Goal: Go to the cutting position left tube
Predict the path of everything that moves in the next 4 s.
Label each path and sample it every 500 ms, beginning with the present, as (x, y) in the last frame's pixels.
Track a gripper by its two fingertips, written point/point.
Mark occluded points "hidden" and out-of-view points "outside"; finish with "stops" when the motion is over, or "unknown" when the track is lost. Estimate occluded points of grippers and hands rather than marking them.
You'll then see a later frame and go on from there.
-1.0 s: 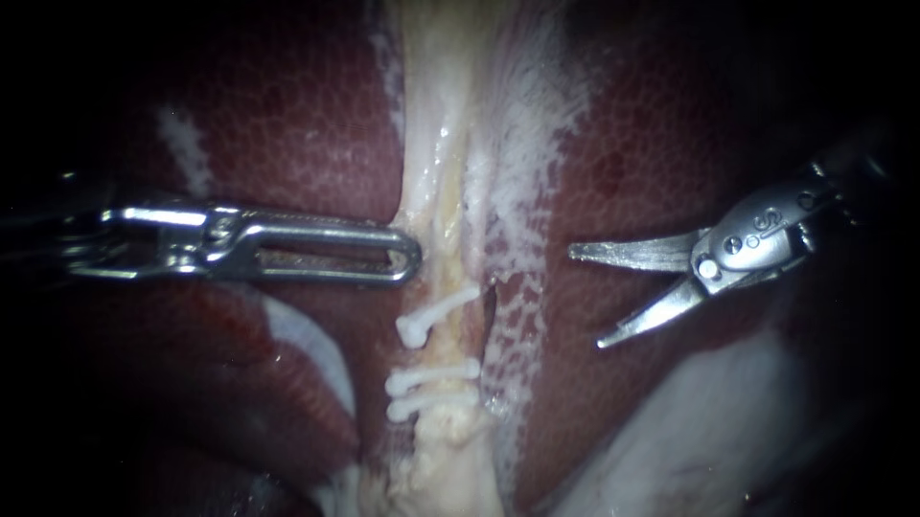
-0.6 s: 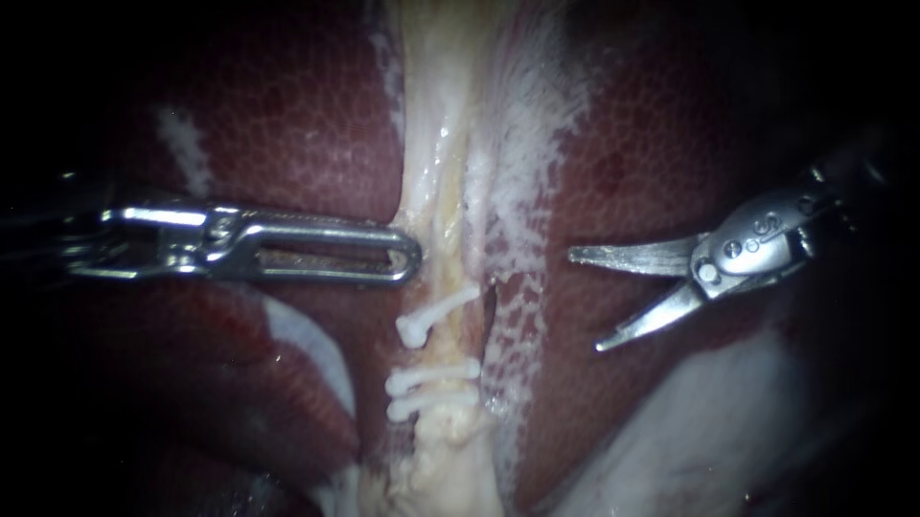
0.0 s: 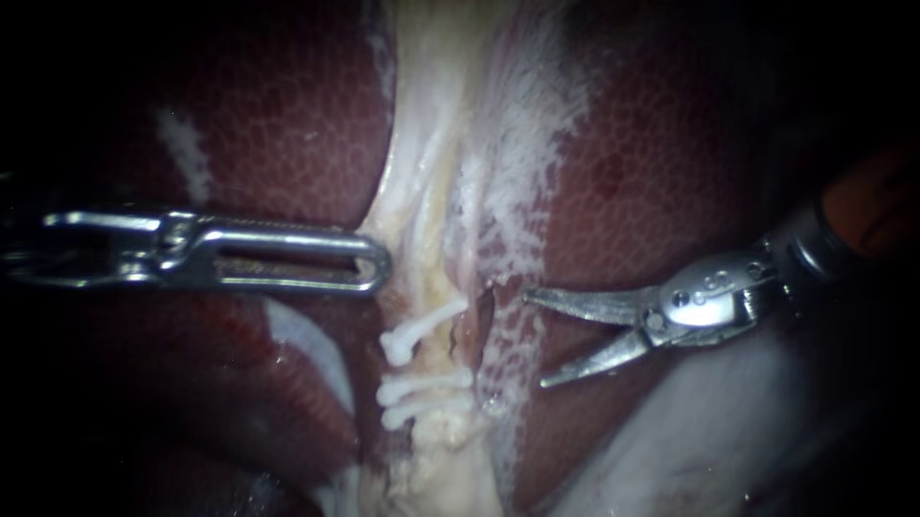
pale tube with white clips: (424, 299) (391, 297) stops
left gripper: (391, 267)/(385, 258) (341, 248)/(333, 241) stops
right gripper: (523, 294)/(542, 383) (470, 332)/(471, 422) (421, 329)/(431, 411) (416, 342)/(407, 424) (406, 349)/(382, 427) (395, 353)/(364, 424) (390, 354)/(357, 418) (389, 353)/(355, 411) (388, 352)/(353, 404)

